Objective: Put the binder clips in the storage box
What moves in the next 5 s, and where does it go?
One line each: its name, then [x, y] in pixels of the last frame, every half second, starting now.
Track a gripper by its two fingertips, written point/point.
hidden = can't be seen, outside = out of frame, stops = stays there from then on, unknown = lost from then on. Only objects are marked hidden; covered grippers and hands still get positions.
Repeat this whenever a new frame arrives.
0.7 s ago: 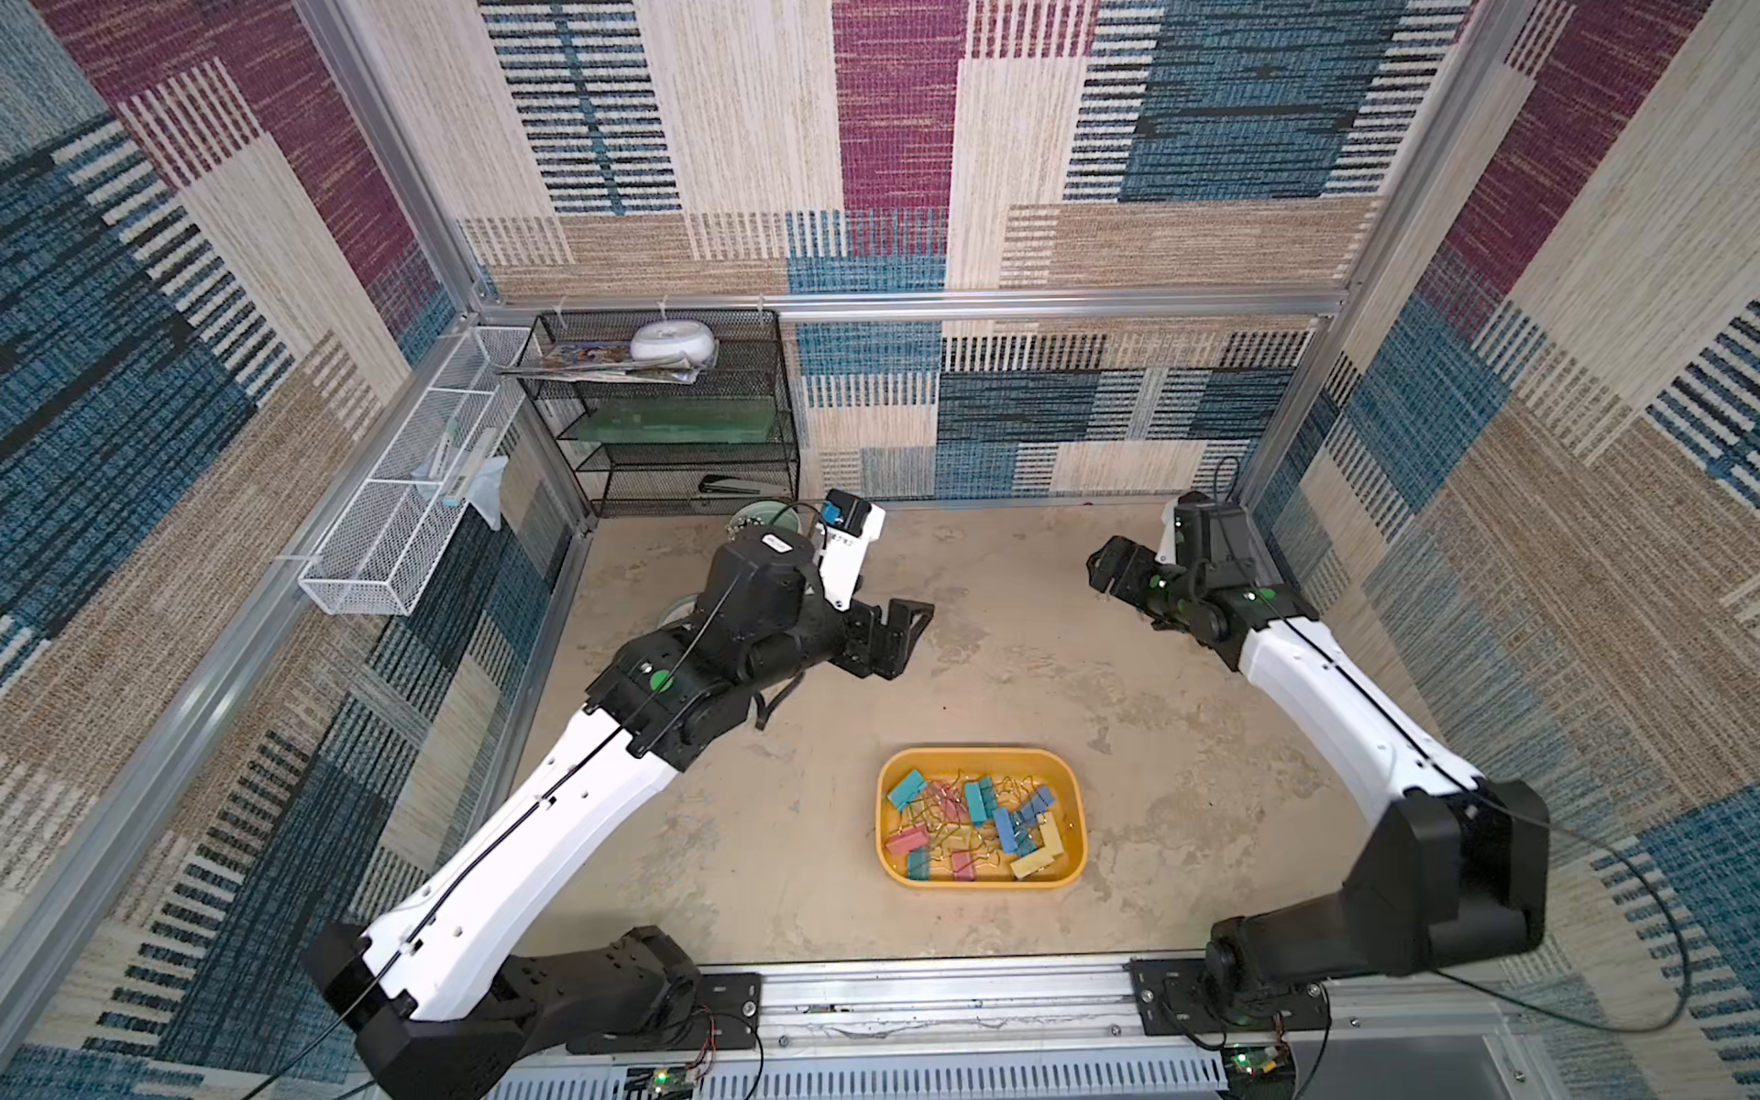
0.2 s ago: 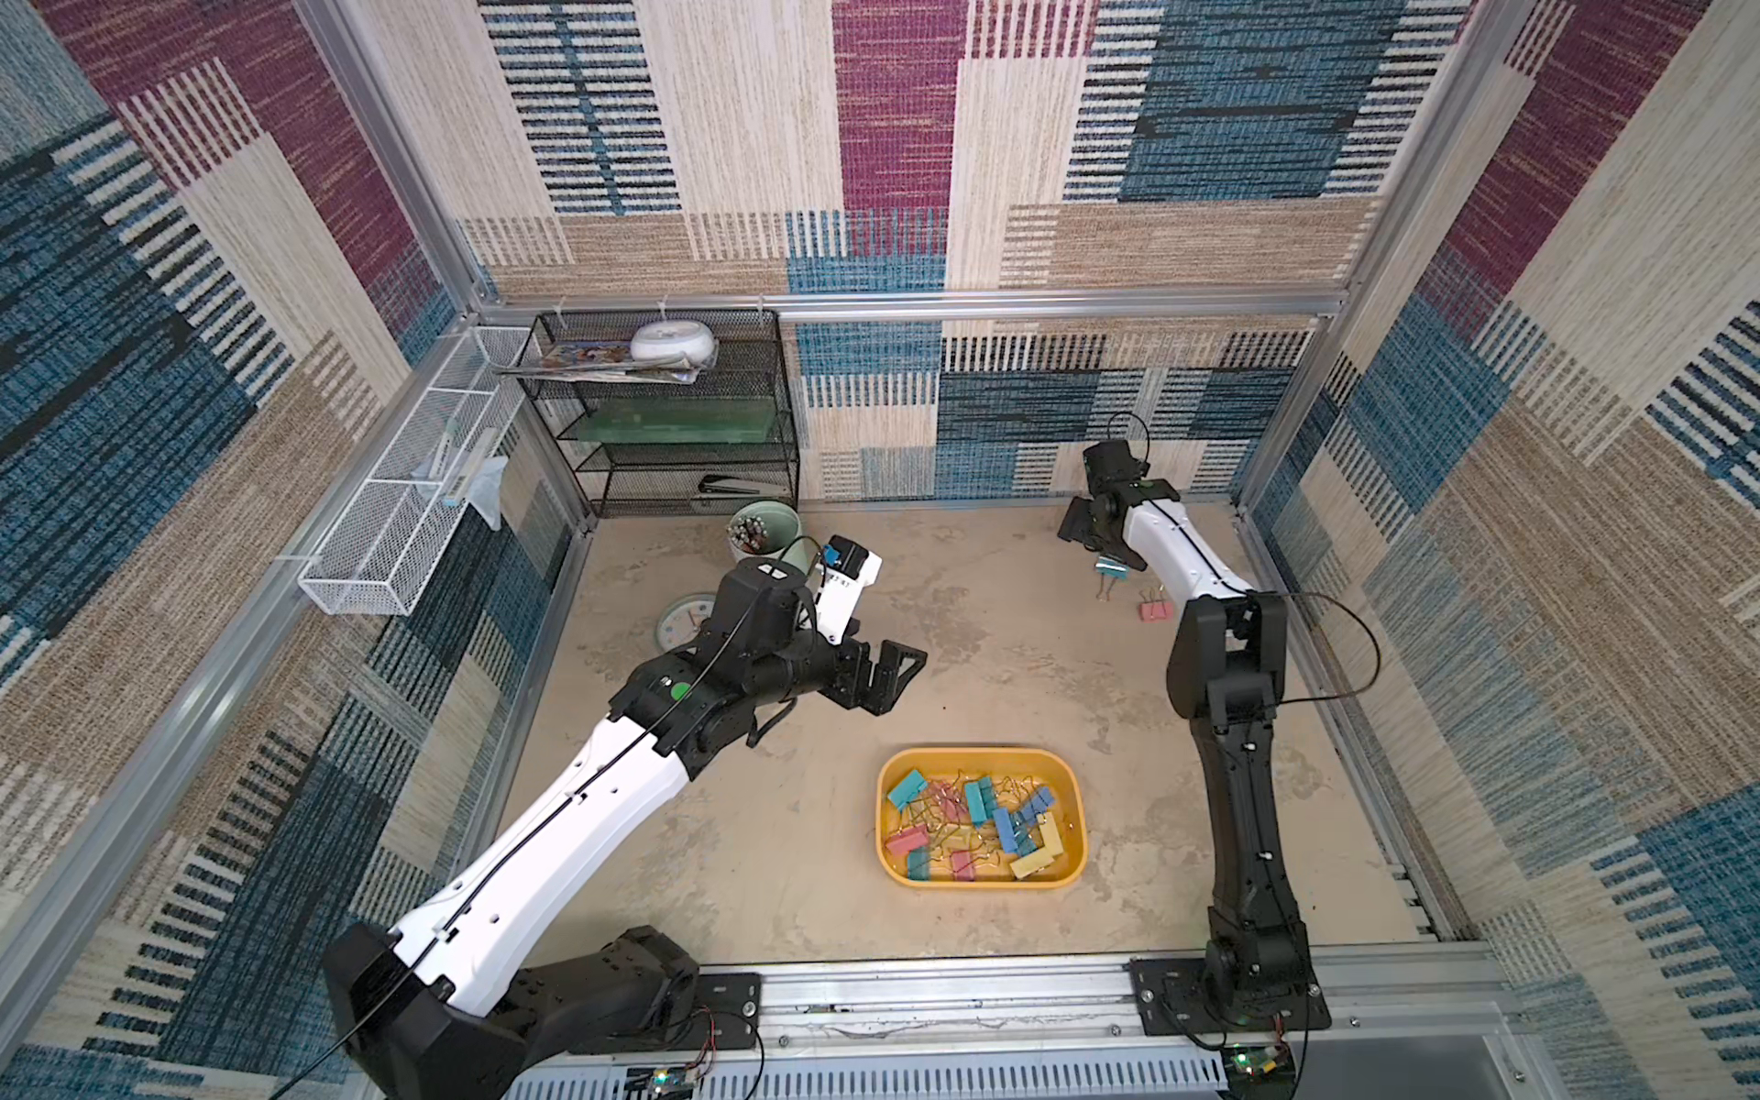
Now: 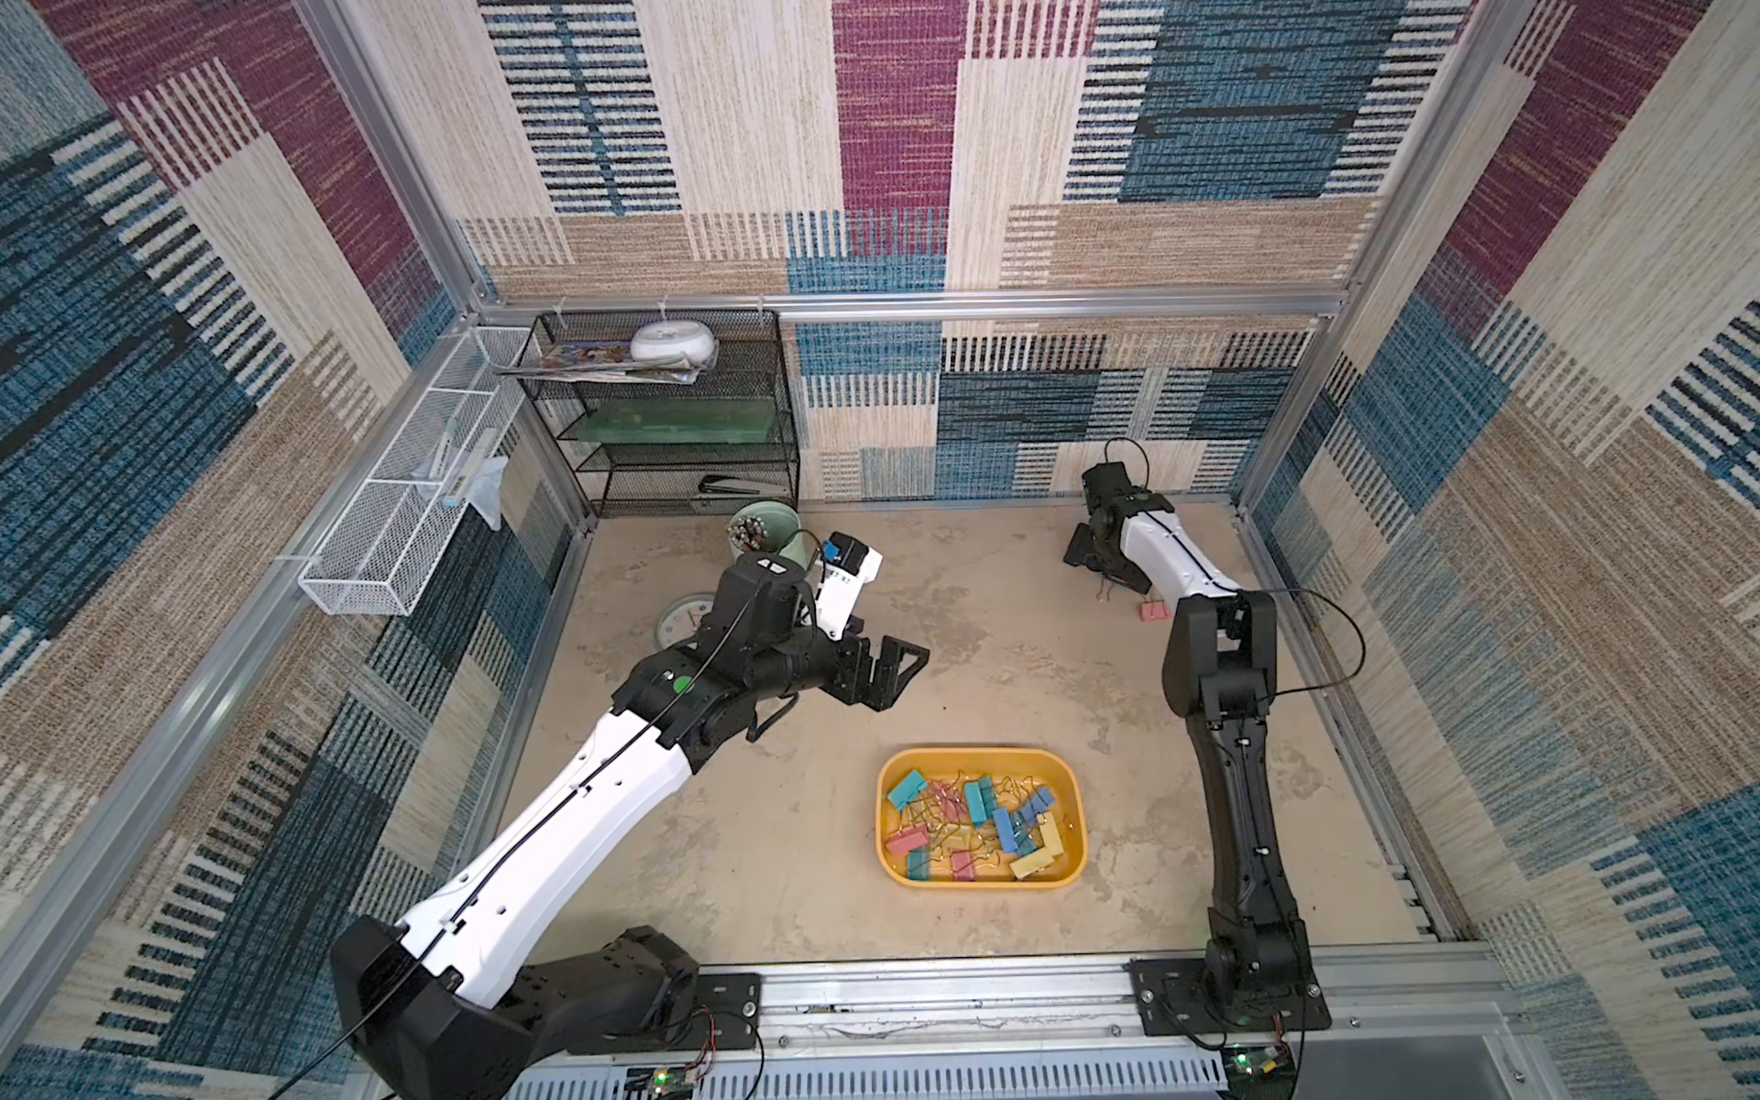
teal binder clip: [1111, 575] [1104, 575] [1103, 620] hidden hidden [995, 789] stops
pink binder clip: [1155, 608] [1155, 608] hidden [1155, 608] [1155, 608] hidden [1155, 608] [1157, 611] hidden [1081, 646] [1031, 704]
robot's left gripper: [862, 625]/[926, 655] [866, 625]/[927, 655] [874, 629]/[933, 659] [900, 641]/[949, 677] [876, 631]/[933, 667] [881, 633]/[936, 669] [887, 637]/[941, 672] [890, 634]/[942, 668] [890, 634]/[942, 668] [903, 630]/[951, 640] [972, 690]/[1026, 682]
robot's right gripper: [1085, 561]/[1136, 580] [1093, 561]/[1118, 570] [1087, 576]/[1119, 584] [1020, 731]/[1050, 729] [963, 807]/[992, 799] [951, 751]/[1012, 739] [1129, 572]/[1181, 604] [1154, 573]/[1179, 585] [1164, 589]/[1166, 590] [1098, 609]/[1100, 610] [1041, 672]/[1044, 671]

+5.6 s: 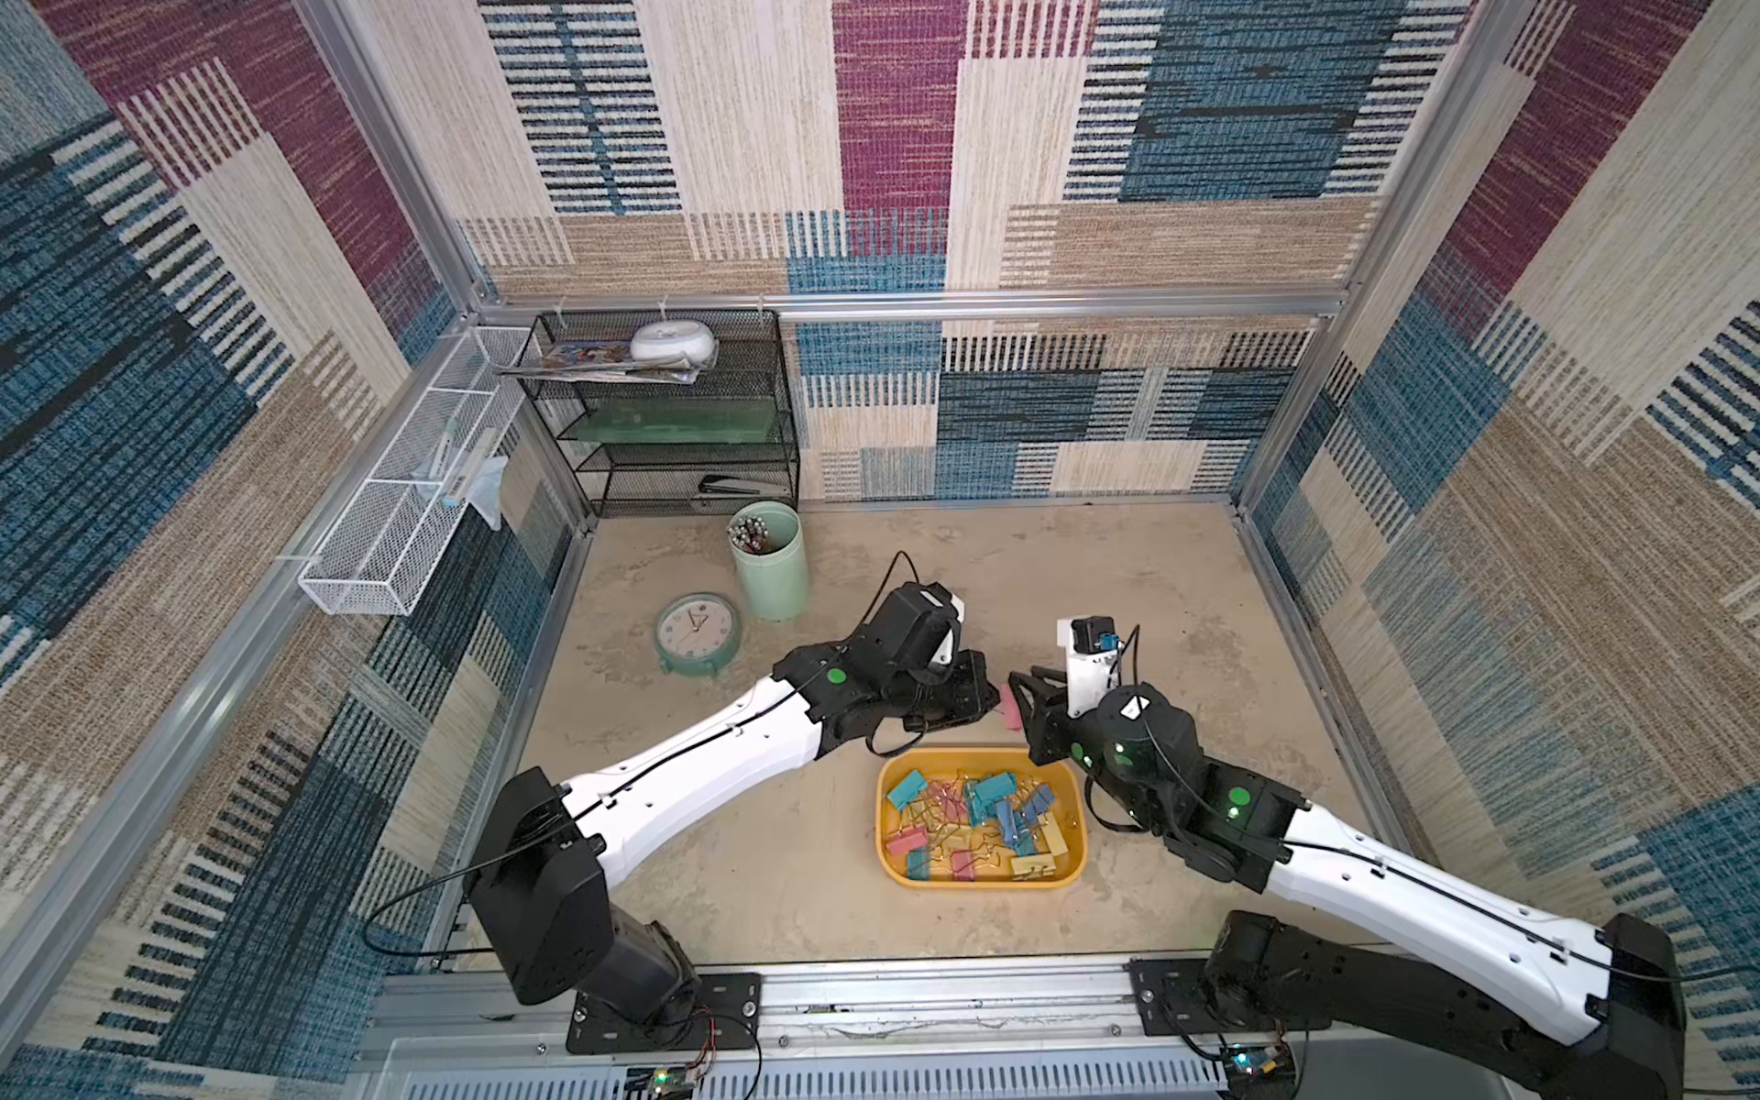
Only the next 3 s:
pink binder clip: [1009, 709] [932, 786] [904, 820] stops
robot's left gripper: [995, 698]/[998, 697] [921, 772]/[924, 773] [891, 768]/[937, 776] [706, 698]/[792, 706] [631, 709]/[709, 701] [659, 679]/[729, 674] [665, 663]/[734, 659]
robot's right gripper: [1012, 677]/[1034, 672] [1063, 641]/[1117, 656] [1066, 642]/[1119, 660] [1167, 641]/[1239, 668] stops

